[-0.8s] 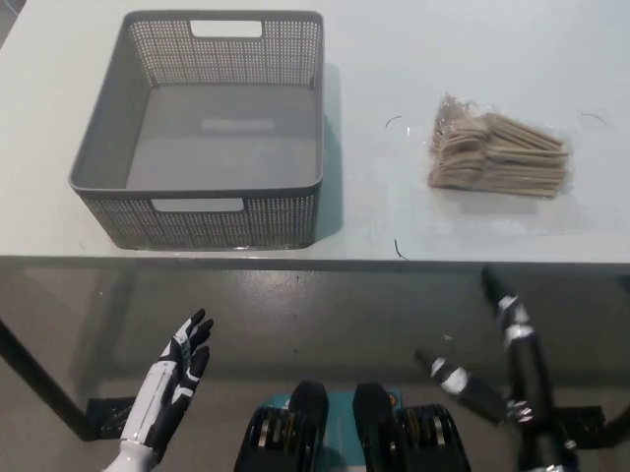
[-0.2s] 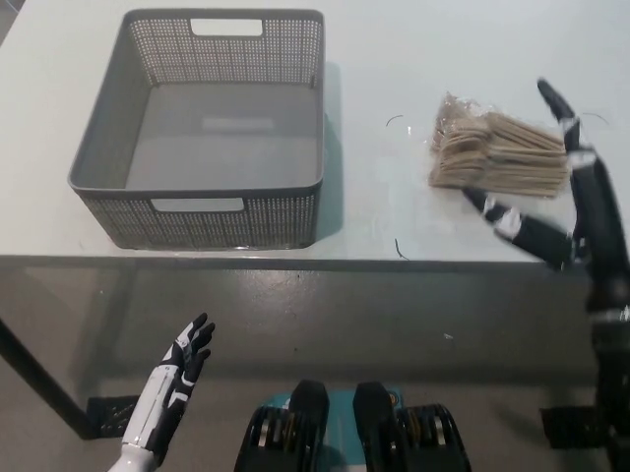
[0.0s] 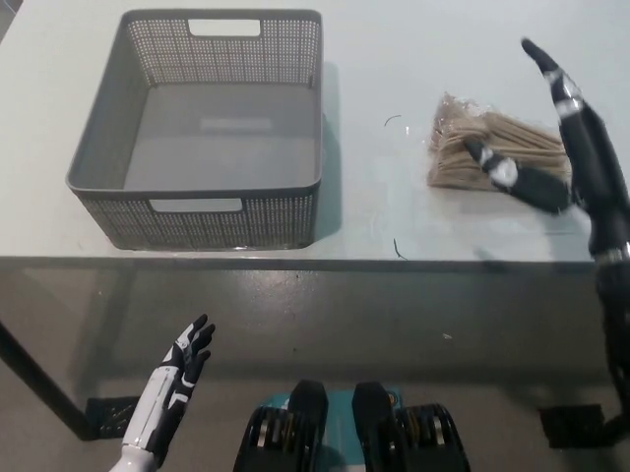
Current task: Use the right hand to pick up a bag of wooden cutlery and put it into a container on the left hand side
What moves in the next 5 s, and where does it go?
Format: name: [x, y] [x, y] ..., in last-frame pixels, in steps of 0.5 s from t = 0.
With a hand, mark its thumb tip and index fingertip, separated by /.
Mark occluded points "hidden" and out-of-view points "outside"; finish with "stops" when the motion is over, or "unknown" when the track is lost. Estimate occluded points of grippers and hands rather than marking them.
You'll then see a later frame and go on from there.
bag of wooden cutlery: [497, 152] [497, 152] [497, 152] [497, 152] [497, 152] [497, 152] [497, 154] [497, 155] [492, 157] [486, 155] [477, 109]
left hand: [209, 351]/[206, 316] [211, 356]/[208, 320] [212, 357]/[210, 321] [213, 358]/[211, 321] [213, 355]/[212, 318] [214, 350]/[214, 314] [216, 347]/[216, 311] [213, 344]/[217, 302] [216, 340]/[221, 293] [219, 337]/[225, 290] [221, 337]/[224, 291]
right hand: [466, 142]/[524, 41] [444, 110]/[476, 37] [450, 122]/[475, 51] [469, 125]/[489, 56] [485, 141]/[502, 78] [490, 161]/[503, 105] [492, 171]/[505, 119] [490, 175]/[504, 124] [478, 180]/[498, 129] [471, 176]/[486, 120] [460, 129]/[483, 69]

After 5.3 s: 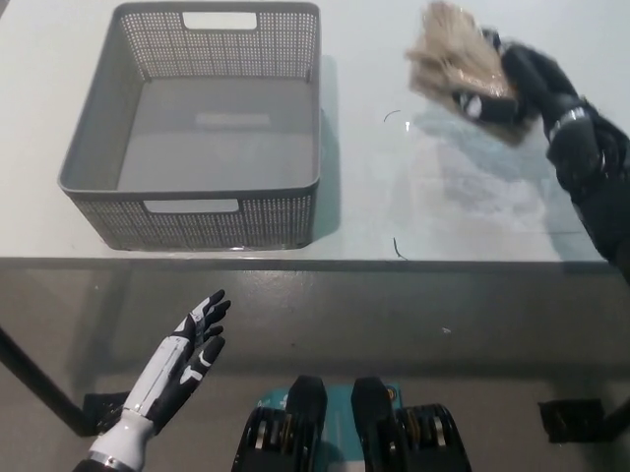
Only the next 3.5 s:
bag of wooden cutlery: [471, 75] [324, 8] [184, 32] [191, 102] [223, 150] stops
left hand: [222, 338]/[222, 291] [226, 341]/[223, 292] [231, 341]/[227, 295] [236, 342]/[232, 296] [241, 342]/[237, 295] [243, 343]/[239, 294] [237, 341]/[236, 293] [226, 336]/[232, 291]
right hand: [453, 95]/[482, 33] [305, 11]/[330, 0] [167, 41]/[184, 0] [167, 73]/[179, 0] [199, 55]/[219, 0] [272, 41]/[322, 0] [355, 140]/[415, 77] [421, 302]/[476, 206]

